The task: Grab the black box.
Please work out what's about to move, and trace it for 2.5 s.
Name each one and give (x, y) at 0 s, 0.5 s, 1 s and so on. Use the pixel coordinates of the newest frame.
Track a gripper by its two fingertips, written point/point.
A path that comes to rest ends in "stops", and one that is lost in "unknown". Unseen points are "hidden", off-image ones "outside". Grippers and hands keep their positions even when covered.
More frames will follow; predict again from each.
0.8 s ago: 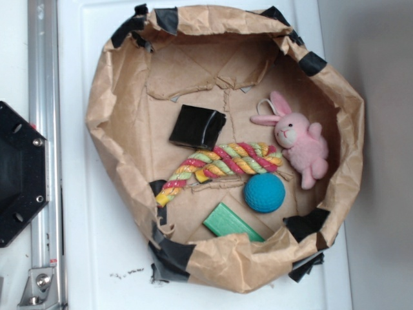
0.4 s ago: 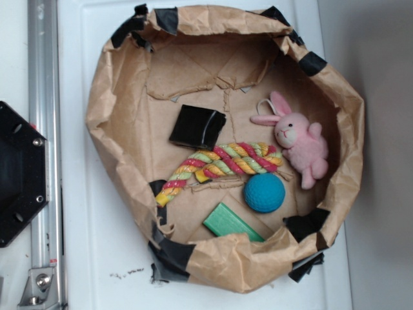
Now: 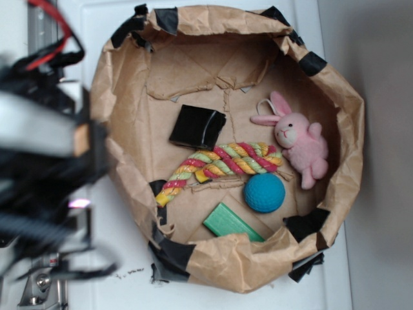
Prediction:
robot gripper: (32, 178)/(94, 181) (133, 124)/(189, 132) (167, 119)/(217, 130) (180, 121)/(223, 133) (173, 113)/(215, 124) (137, 94)/(181, 103)

